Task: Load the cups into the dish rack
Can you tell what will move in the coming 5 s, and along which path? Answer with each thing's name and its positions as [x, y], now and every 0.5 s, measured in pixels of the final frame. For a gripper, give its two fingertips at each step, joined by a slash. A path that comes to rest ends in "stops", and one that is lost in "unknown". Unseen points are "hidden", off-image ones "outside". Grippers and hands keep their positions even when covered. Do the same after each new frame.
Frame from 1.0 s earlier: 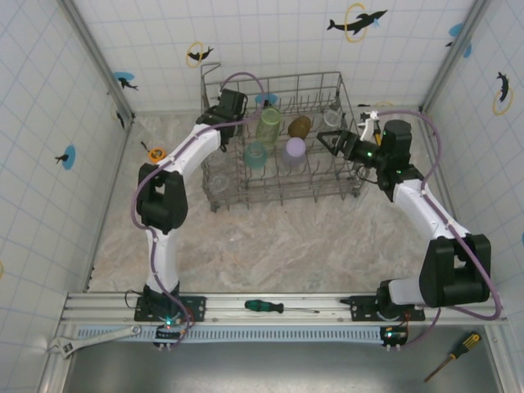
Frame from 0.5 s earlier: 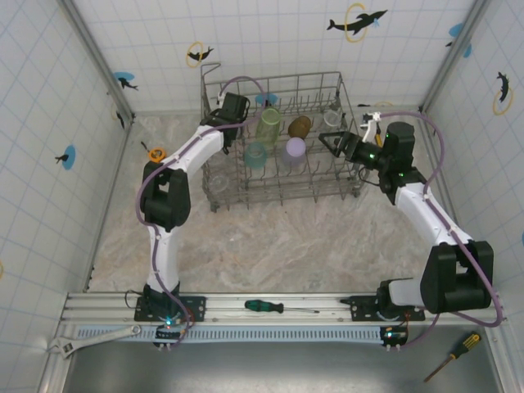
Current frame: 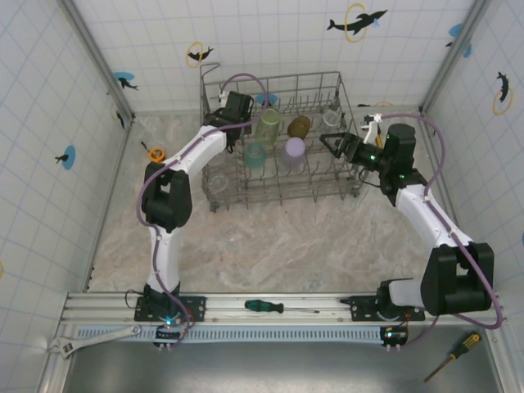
robot's left gripper: [213, 122]/[240, 121] [212, 98]/[240, 91] [195, 101]/[225, 90] [149, 129]/[177, 113] [131, 183]/[155, 165] [135, 212]/[158, 195] [132, 220]/[156, 204] [142, 219]/[167, 207] [146, 210]/[172, 200] stops
robot's right gripper: [322, 137]/[335, 142] [327, 136]/[341, 142] [350, 136]/[365, 147] [369, 146]/[390, 160] [398, 167]/[423, 185] [401, 185]/[426, 203] [394, 201]/[420, 217] [391, 199]/[418, 214] [391, 187]/[419, 202] [376, 189]/[406, 197] [372, 196]/[401, 203]

